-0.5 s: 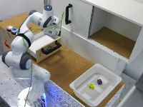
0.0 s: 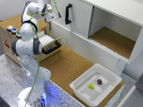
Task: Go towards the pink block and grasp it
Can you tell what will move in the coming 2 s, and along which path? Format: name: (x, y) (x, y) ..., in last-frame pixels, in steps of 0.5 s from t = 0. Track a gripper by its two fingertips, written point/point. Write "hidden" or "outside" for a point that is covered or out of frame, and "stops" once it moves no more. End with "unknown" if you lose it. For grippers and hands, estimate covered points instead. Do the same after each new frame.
gripper: (47, 18)/(39, 21) (40, 16)/(35, 20) (36, 17)/(31, 21) (34, 20)/(28, 22) (34, 21)/(29, 24)

